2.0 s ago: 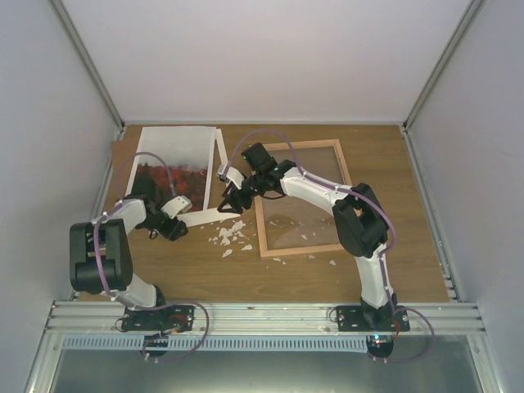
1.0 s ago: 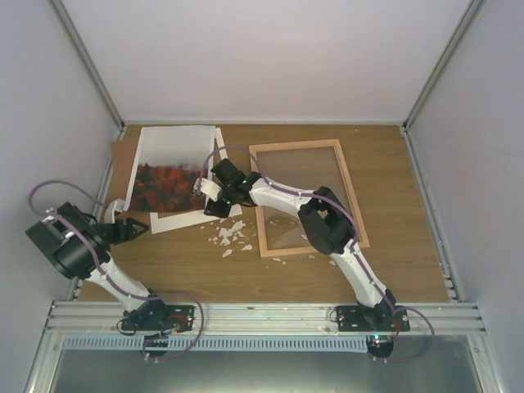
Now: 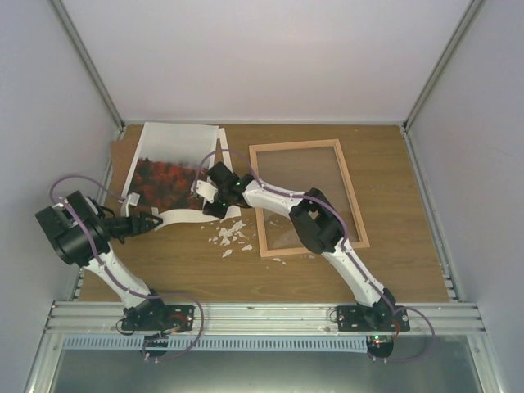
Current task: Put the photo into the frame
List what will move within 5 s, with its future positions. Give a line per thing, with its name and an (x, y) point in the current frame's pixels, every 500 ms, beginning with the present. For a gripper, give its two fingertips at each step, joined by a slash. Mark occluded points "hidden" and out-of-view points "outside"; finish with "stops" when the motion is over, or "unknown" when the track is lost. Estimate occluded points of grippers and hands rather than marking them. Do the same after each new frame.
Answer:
white mat border: (190, 175) (194, 177) (196, 179) (198, 178) (203, 178) (207, 176) (207, 176) (207, 176) (207, 176) (210, 174) (212, 173)
robot's left gripper: (154, 224)/(162, 221) (155, 223)/(163, 220) (148, 225)/(158, 220) (158, 222)/(168, 219) (164, 221)/(173, 217) (171, 220)/(179, 216) (171, 219)/(178, 215) (170, 219)/(178, 215) (170, 219)/(178, 215) (173, 217)/(181, 213) (177, 215)/(185, 212)
robot's right gripper: (205, 214)/(208, 205) (194, 229)/(198, 212) (195, 226)/(198, 213) (194, 229)/(196, 213) (191, 233)/(193, 214) (191, 233)/(192, 214) (202, 233)/(206, 210) (209, 235)/(211, 216) (210, 237)/(212, 216) (207, 233)/(208, 218) (204, 235)/(206, 216)

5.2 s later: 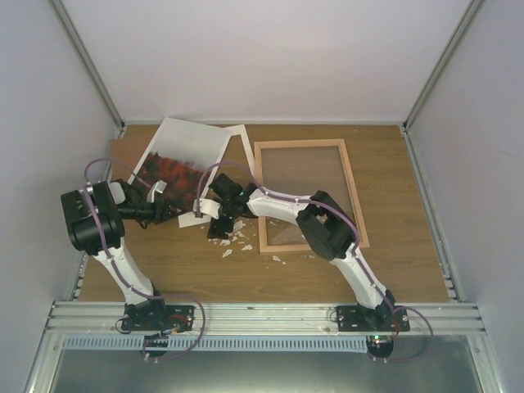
photo print of red foliage: (178, 163) (178, 163) (179, 163) (180, 162) (182, 160) (182, 160) (182, 160) (180, 160) (177, 159) (171, 159) (165, 160)
white mat border: (212, 173) (212, 173) (212, 172) (214, 171) (215, 170) (215, 168) (216, 167) (217, 166) (211, 163) (193, 160) (175, 157)
robot's left gripper: (176, 215)/(184, 212) (176, 215)/(184, 212) (178, 215)/(186, 212) (185, 213)/(193, 211) (186, 213)/(194, 209) (188, 212)/(195, 209) (188, 212)/(195, 209) (183, 211)/(191, 208) (154, 192)/(168, 189) (125, 171)/(144, 169) (93, 137)/(120, 137)
robot's right gripper: (209, 237)/(213, 214) (212, 238)/(216, 216) (212, 236)/(215, 216) (212, 232)/(215, 216) (208, 228)/(213, 215) (205, 224)/(211, 212) (205, 216)/(208, 212) (213, 213)/(214, 212) (205, 205)/(205, 205) (186, 205)/(186, 204) (210, 157)/(210, 157)

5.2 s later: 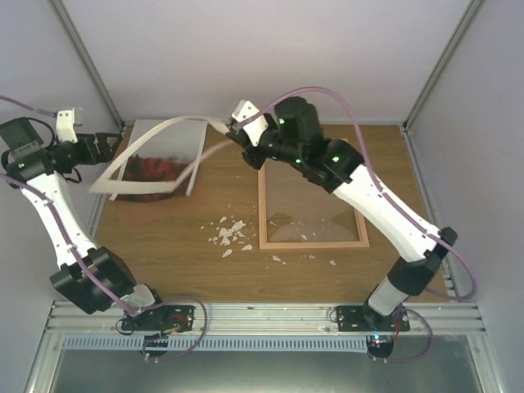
white mat border: (166, 156) (200, 113) (282, 58) (315, 154) (310, 178) (309, 183) (307, 185) (307, 185) (296, 185) (284, 185) (275, 188)
wooden picture frame: (309, 192) (309, 192) (309, 192) (309, 192) (309, 192) (309, 192) (309, 192) (309, 192) (297, 192) (286, 193) (277, 196)
robot's left gripper: (93, 137)/(120, 136) (100, 138)/(125, 137) (126, 142)/(148, 142) (129, 140)/(151, 141) (129, 141)/(151, 141) (130, 144)/(152, 144) (141, 148)/(162, 149) (201, 162)/(221, 171) (217, 169)/(235, 177) (212, 170)/(230, 175) (214, 177)/(231, 179)
robot's right gripper: (228, 134)/(229, 134) (277, 104)/(278, 103) (340, 93)/(340, 93) (317, 171)/(317, 170) (308, 220)/(308, 220) (302, 226)/(302, 225) (288, 229)/(302, 203) (346, 176)/(368, 168) (344, 189)/(362, 188) (316, 197)/(330, 194) (307, 184)/(321, 181)

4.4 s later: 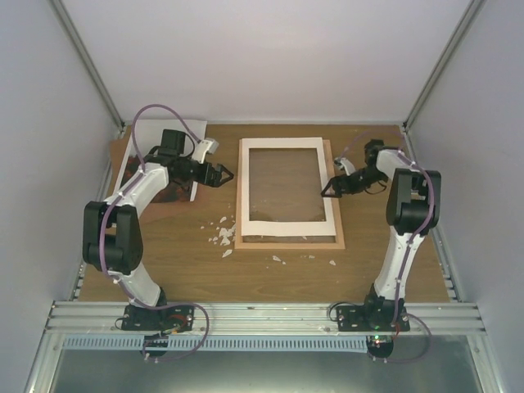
white mat border: (286, 185) (277, 188) (268, 191) (262, 192) (262, 192) (262, 192) (262, 192) (262, 192) (263, 194) stops
wooden picture frame: (287, 192) (278, 195) (269, 198) (264, 200) stops
robot's left gripper: (214, 170)/(232, 176) (213, 176)/(230, 178) (218, 187)/(234, 189) (207, 177)/(226, 187) (230, 183)/(244, 207) (229, 183)/(243, 207) (226, 190)/(239, 214) (226, 190)/(239, 214) (226, 190)/(240, 214) (226, 192)/(239, 216) (222, 203)/(233, 227)
robot's right gripper: (322, 196)/(336, 193) (308, 186)/(322, 183) (302, 185)/(316, 182) (305, 187)/(321, 180) (311, 191)/(330, 181) (291, 189)/(307, 169) (289, 214)/(299, 188) (293, 221)/(301, 195) (296, 229)/(304, 202) (300, 237)/(306, 211) (299, 247)/(305, 219)

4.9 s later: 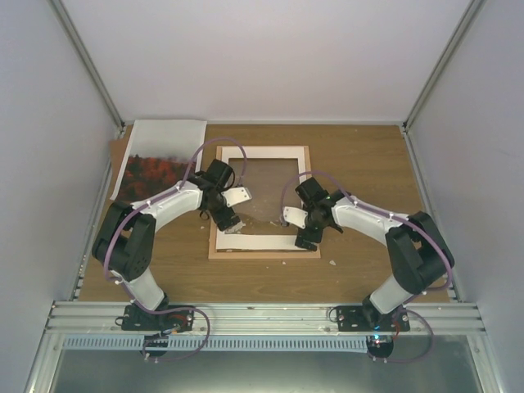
robot's left gripper: (223, 200)/(234, 225) (218, 209)/(228, 234) (218, 168)/(236, 189) (218, 140)/(240, 154) (221, 131)/(243, 143) (221, 136)/(242, 148) (220, 141)/(241, 153) (205, 125)/(229, 137) (175, 176)/(199, 194) (179, 189)/(197, 208) (184, 188)/(199, 206)
robot's right gripper: (300, 246)/(305, 219) (293, 239)/(300, 212) (296, 174)/(315, 154) (297, 153)/(318, 139) (294, 144)/(316, 131) (294, 148)/(315, 134) (295, 152)/(316, 139) (297, 134)/(320, 119) (302, 143)/(326, 127) (303, 155)/(327, 139) (304, 154)/(328, 138)

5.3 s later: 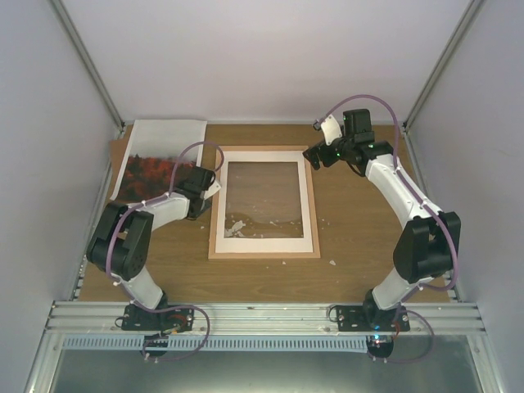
photo print of red foliage: (162, 160) (162, 160) (162, 160) (168, 156) (194, 140) (223, 153) (236, 164) (231, 161) (213, 152) (234, 177) (260, 168)
robot's left gripper: (184, 187)/(198, 203) (184, 186)/(195, 199) (186, 192)/(190, 197) (187, 174)/(187, 174) (173, 142)/(173, 142) (170, 134)/(171, 134) (174, 137)/(174, 138) (165, 127)/(182, 142) (74, 82)/(132, 96) (75, 80)/(130, 86) (111, 101)/(155, 108)
robot's right gripper: (304, 154)/(328, 138) (304, 155)/(328, 139) (304, 155)/(328, 139) (304, 153)/(328, 136) (301, 135)/(320, 103) (239, 164)/(244, 123) (235, 156)/(239, 131) (239, 152)/(239, 152) (235, 151)/(236, 151) (270, 171)/(270, 171) (292, 140)/(292, 140)

